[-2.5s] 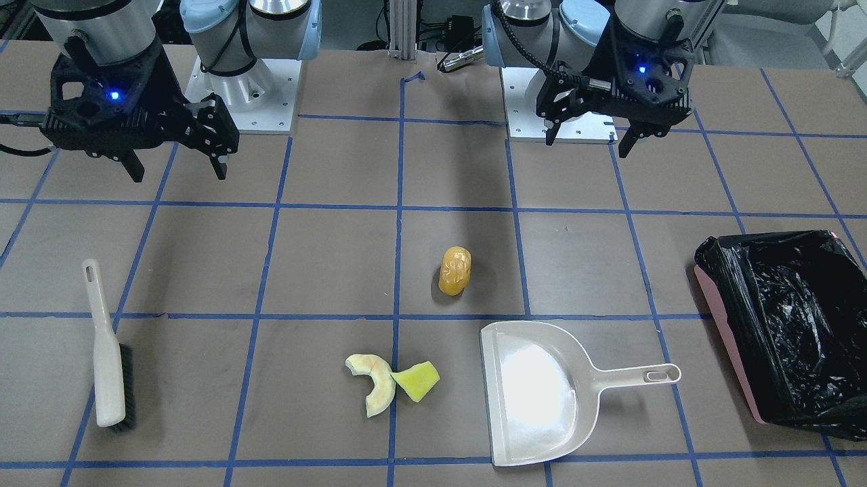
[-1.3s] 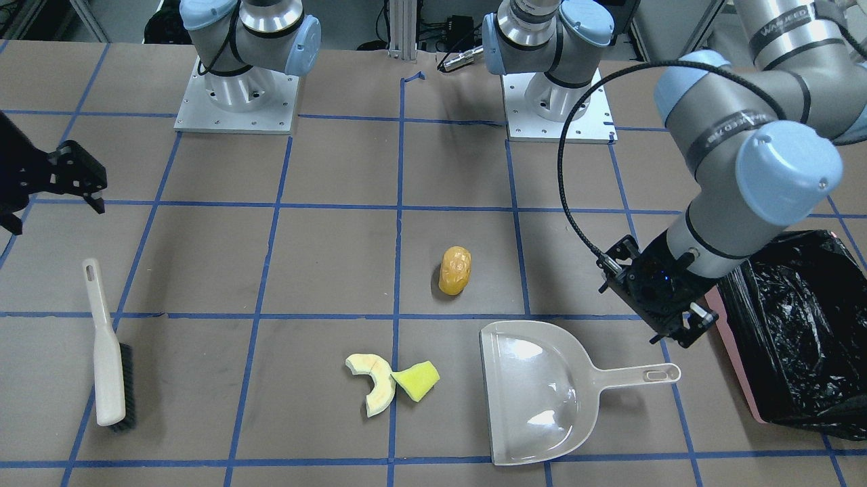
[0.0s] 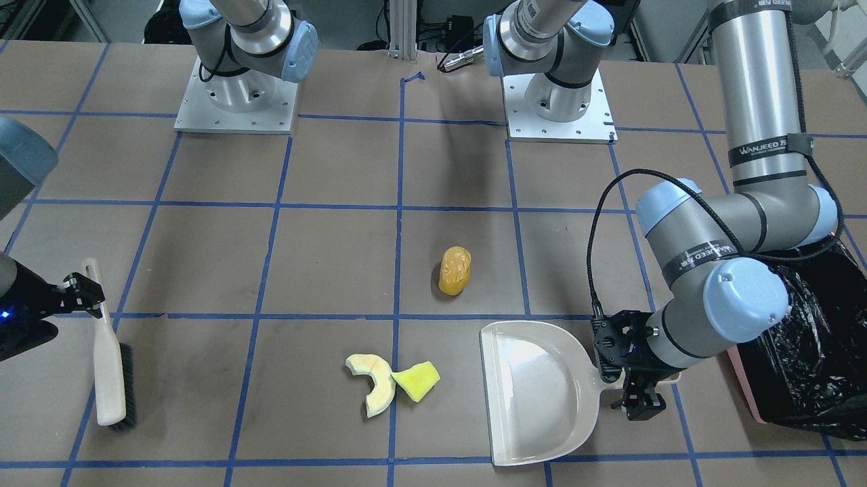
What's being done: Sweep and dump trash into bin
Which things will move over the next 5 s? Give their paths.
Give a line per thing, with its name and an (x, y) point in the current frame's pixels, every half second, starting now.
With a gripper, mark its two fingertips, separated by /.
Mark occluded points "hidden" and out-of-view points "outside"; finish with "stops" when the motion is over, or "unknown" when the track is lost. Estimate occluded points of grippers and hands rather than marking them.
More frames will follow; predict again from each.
white hand brush: (107, 352) (107, 352) (107, 352) (107, 352) (101, 364) (115, 376) (189, 381) (258, 372) (314, 369) (363, 368) (404, 367)
white dustpan: (555, 390) (555, 390) (555, 390) (555, 390) (555, 390) (554, 392) (552, 395) (546, 385) (543, 381) stops
pale curved melon slice: (374, 383) (374, 383) (374, 383) (374, 383) (374, 383) (374, 383) (374, 383) (374, 383) (378, 384) (394, 387) (430, 393)
yellow-green sponge piece: (416, 380) (416, 380) (416, 380) (416, 380) (416, 380) (416, 380) (416, 380) (416, 380) (419, 382) (433, 383) (464, 385)
robot's left gripper: (614, 405)/(602, 351) (606, 404)/(595, 351) (604, 409)/(593, 356) (601, 404)/(593, 367) (595, 389)/(594, 383) (595, 388)/(593, 383) (594, 386)/(592, 381) (588, 380)/(587, 375) stops
robot's right gripper: (98, 315)/(37, 340) (114, 311)/(57, 332) (123, 304)/(76, 321) (113, 301)/(91, 309) (106, 307)/(90, 311) (134, 323)/(118, 325) (208, 327)/(192, 329) (276, 319)/(261, 319) (332, 310)/(318, 310) (385, 321)/(371, 320) (429, 320)/(415, 318)

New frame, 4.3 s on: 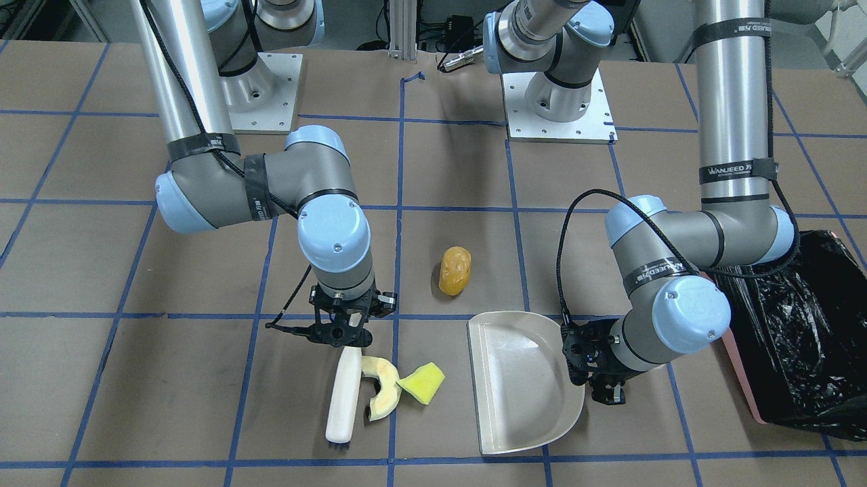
white hand brush: (348, 368) (389, 367) (430, 367) (457, 365) (434, 359) (410, 352) (391, 339) (400, 291) (410, 262) (421, 254) (444, 256)
white dustpan: (542, 379) (542, 378) (542, 378) (542, 374) (545, 360) (547, 345) (549, 330) (552, 310) (553, 298) stops
pale curved melon slice: (381, 386) (417, 391) (454, 396) (484, 397) (493, 381) (502, 365) (510, 349) (517, 329) (519, 316) stops
yellow-green sponge piece: (421, 383) (453, 384) (484, 386) (512, 384) (523, 372) (534, 361) (544, 347) (550, 326) (552, 314) stops
robot's left gripper: (583, 377)/(582, 371) (583, 376)/(582, 371) (583, 376)/(582, 370) (583, 376)/(582, 370) (584, 374)/(583, 369) (589, 361)/(588, 356) (588, 334)/(587, 329) (595, 307)/(594, 302) (590, 295)/(589, 290) stops
robot's right gripper: (366, 317)/(352, 315) (416, 323)/(402, 321) (450, 317)/(436, 314) (497, 315)/(483, 312) (522, 299)/(509, 294) (485, 293)/(471, 287) (416, 280)/(402, 275) (407, 235)/(394, 230) (444, 207)/(432, 202) (446, 209)/(434, 205) (471, 218)/(459, 214)

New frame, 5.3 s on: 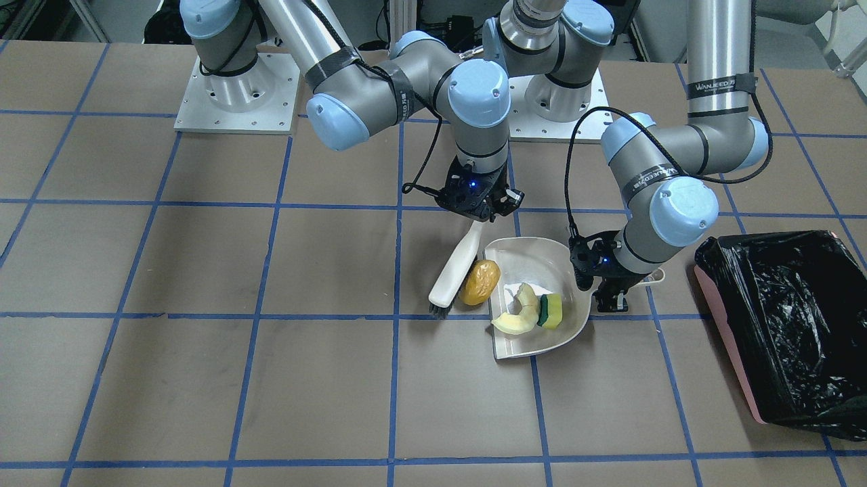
white hand brush: (461, 258) (494, 263) (510, 266) (491, 265) (472, 263) (457, 267) (454, 283) (460, 296) (483, 297) (486, 293) (402, 310)
orange-yellow potato: (481, 281) (487, 287) (492, 291) (492, 291) (493, 292) (493, 292) (493, 292) (499, 293) (516, 296) (523, 295) (541, 297)
pale curved melon slice: (518, 313) (518, 313) (519, 313) (519, 313) (519, 314) (519, 314) (519, 314) (520, 315) (523, 319) (524, 320) (542, 323)
yellow-green sponge piece: (550, 310) (550, 311) (550, 311) (551, 312) (551, 312) (551, 313) (551, 313) (553, 314) (558, 317) (563, 320) (582, 322)
robot's right gripper: (492, 218)/(480, 213) (525, 215)/(513, 211) (558, 225)/(545, 221) (539, 204)/(527, 199) (502, 199)/(489, 195) (463, 212)/(450, 210) (449, 228)/(436, 227) (465, 249)/(453, 246) (500, 250)/(488, 247) (501, 243)/(489, 240) (464, 243)/(451, 241)

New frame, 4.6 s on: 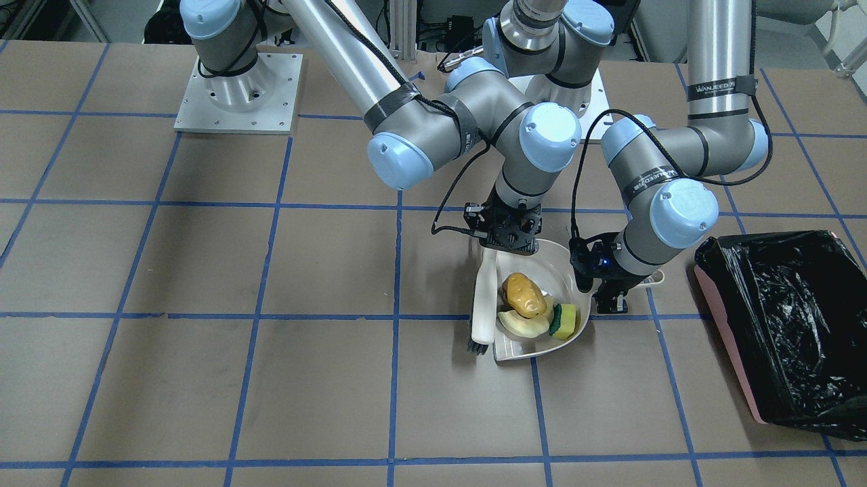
white hand brush: (486, 292) (381, 315) (275, 337) (184, 356) (146, 362) (108, 369) (97, 370) stops
white dustpan: (551, 295) (571, 298) (590, 301) (623, 298) (704, 274) (786, 251) (826, 236) (849, 226) (862, 225) (862, 233) (861, 243)
orange-yellow potato: (524, 295) (545, 297) (566, 300) (600, 297) (685, 273) (769, 249) (815, 238) (846, 233) (841, 243) (798, 272) (765, 294)
pale curved melon slice: (524, 321) (546, 324) (568, 327) (604, 325) (691, 303) (779, 280) hidden hidden hidden hidden (788, 367)
yellow-green sponge piece: (564, 321) (586, 323) (609, 324) (646, 321) (734, 296) (822, 271) hidden hidden hidden hidden (807, 350)
robot's left gripper: (589, 296)/(588, 292) (590, 297)/(589, 292) (607, 302)/(606, 297) (651, 296)/(649, 291) (717, 279)/(715, 274) (819, 247)/(816, 242) outside outside outside outside outside
robot's right gripper: (497, 242)/(484, 239) (450, 247)/(437, 244) (332, 274)/(317, 273) (199, 303)/(182, 303) (126, 312)/(110, 313) (121, 316)/(106, 317) (125, 318)/(110, 318) (130, 316)/(114, 316) (139, 317)/(99, 317) (130, 317)/(73, 316) (117, 299)/(53, 298)

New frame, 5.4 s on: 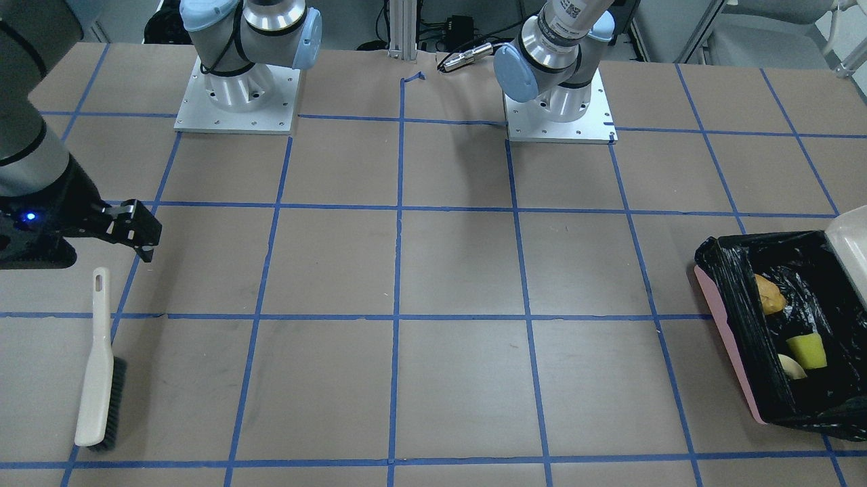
white dustpan: (859, 254) (827, 280) (750, 309) (666, 339) (583, 369) (564, 376) (557, 378) (543, 381) (529, 384) stops
robot's left gripper: outside outside (782, 301)/(780, 295) (670, 352)/(669, 346) (616, 383)/(616, 377) (605, 387)/(604, 381) (600, 388)/(599, 381) (591, 391)/(587, 368) (569, 371)/(562, 345) (574, 370)/(565, 342) (614, 389)/(596, 340)
robot's right gripper: (150, 259)/(77, 259) (196, 232)/(119, 234) (213, 205)/(138, 210) (221, 197)/(147, 203) stops

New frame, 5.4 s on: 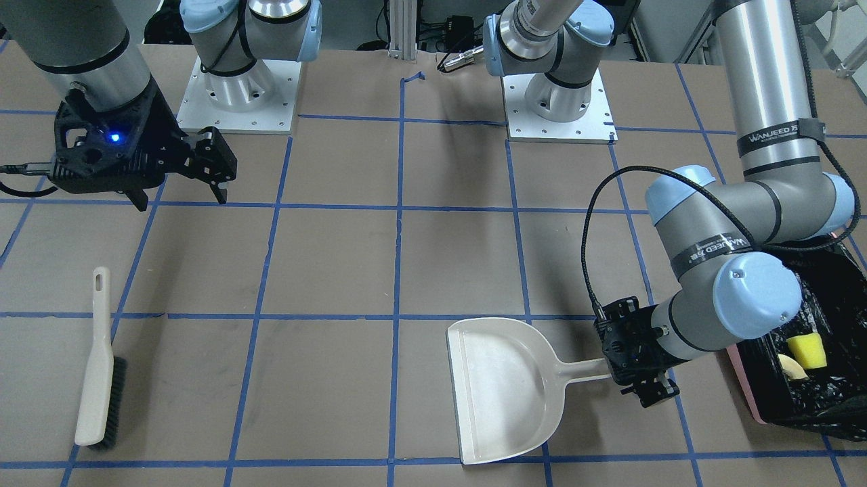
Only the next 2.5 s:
robot's left gripper: (623, 388)/(601, 335) (625, 353)/(589, 302) (608, 300)/(554, 265) (623, 235)/(560, 220) (634, 186)/(568, 178) (635, 182)/(569, 175)

